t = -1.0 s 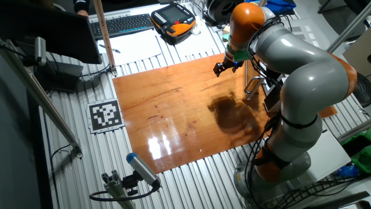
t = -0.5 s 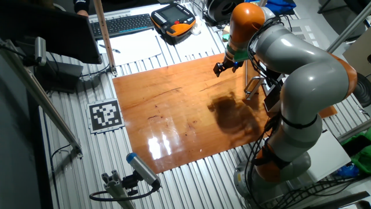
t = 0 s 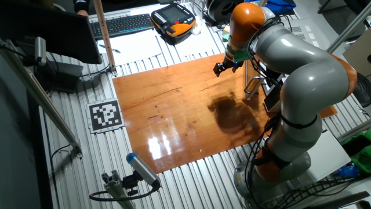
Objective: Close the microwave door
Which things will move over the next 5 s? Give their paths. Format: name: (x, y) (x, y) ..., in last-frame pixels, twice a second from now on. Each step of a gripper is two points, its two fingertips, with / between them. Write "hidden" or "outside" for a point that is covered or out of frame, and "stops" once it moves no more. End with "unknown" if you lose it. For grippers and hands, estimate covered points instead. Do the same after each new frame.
gripper: (217, 75)/(232, 71) (219, 76)/(230, 71) (222, 76)/(228, 73) (225, 75)/(225, 75) (225, 75)/(225, 75) (225, 74)/(225, 74) (225, 74)/(225, 74) (224, 74)/(224, 74) (231, 73)/(231, 73) (240, 72)/(240, 72) (250, 70)/(250, 70)

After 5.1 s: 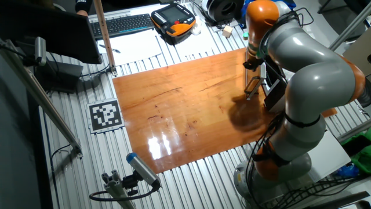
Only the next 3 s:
microwave door with metal handle: (253, 70) (259, 70) (261, 70) (263, 70) stops
gripper: (253, 70)/(253, 70) (262, 68)/(262, 68) (265, 67)/(265, 67) (268, 67)/(268, 67) (271, 67)/(271, 67) (272, 68)/(272, 68) (263, 64)/(263, 64)

